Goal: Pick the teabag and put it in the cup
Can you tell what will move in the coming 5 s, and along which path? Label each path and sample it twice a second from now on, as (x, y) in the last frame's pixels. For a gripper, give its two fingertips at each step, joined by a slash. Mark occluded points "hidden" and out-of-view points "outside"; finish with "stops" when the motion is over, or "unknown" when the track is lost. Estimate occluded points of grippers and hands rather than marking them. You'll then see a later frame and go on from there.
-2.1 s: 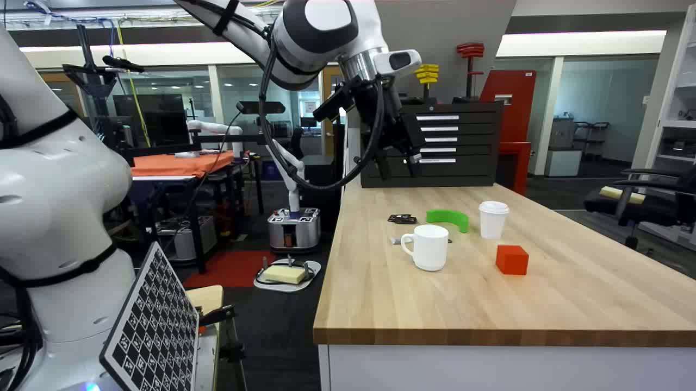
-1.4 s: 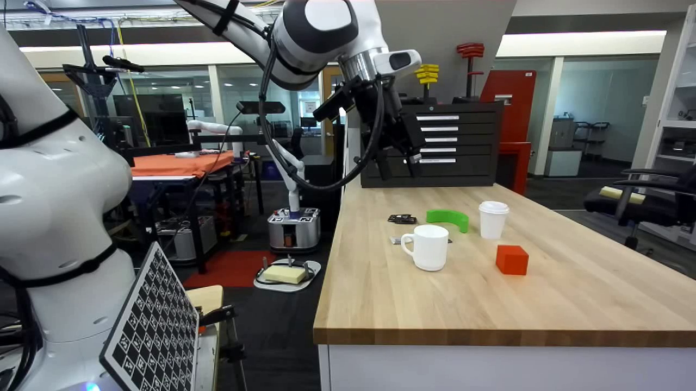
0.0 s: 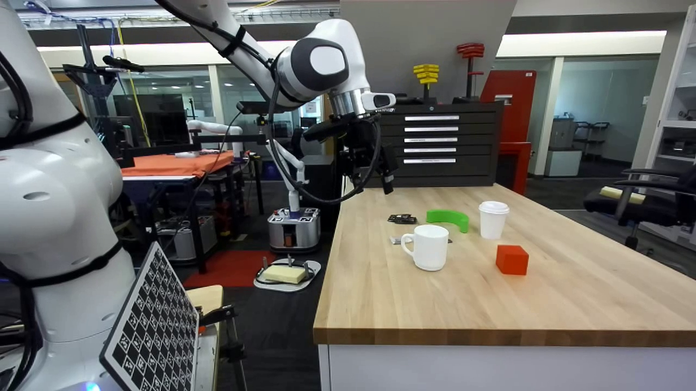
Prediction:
gripper: (388, 192)/(361, 193) (394, 196)/(365, 196) (389, 213)/(361, 209) (395, 224)/(367, 219) (401, 230)/(372, 226) (396, 234)/(367, 230) (396, 240)/(367, 237) (409, 226)/(380, 224) (415, 235)/(386, 232) (409, 240)/(381, 237) (408, 240)/(379, 237)

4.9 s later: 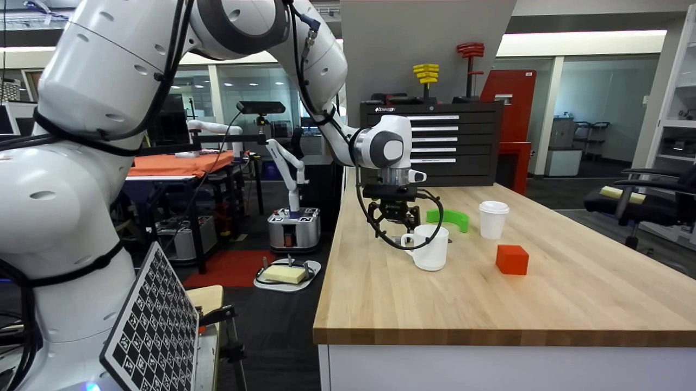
teabag with dark tag: (400, 240) (401, 239) (401, 238) (405, 232) (422, 200) (449, 176) (457, 172) (459, 172) (438, 190) (433, 200) (430, 210)
gripper: (408, 241)/(379, 237) (405, 240)/(383, 237) (398, 241)/(390, 240) (399, 235)/(397, 234) (418, 201)/(416, 201) (447, 177)/(446, 177) (465, 162)/(463, 163) (455, 176)/(452, 177) (433, 193)/(430, 194) (423, 200)/(421, 201) (422, 207)/(420, 207)

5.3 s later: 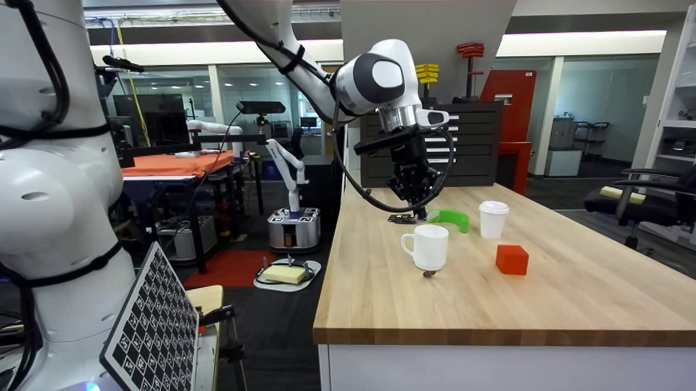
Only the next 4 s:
gripper: (422, 218)/(420, 218) (424, 225)/(422, 225) (428, 220)/(426, 220) (428, 222)/(426, 223) (431, 223)/(422, 223) (443, 215)/(418, 217) (460, 208)/(425, 211) stops

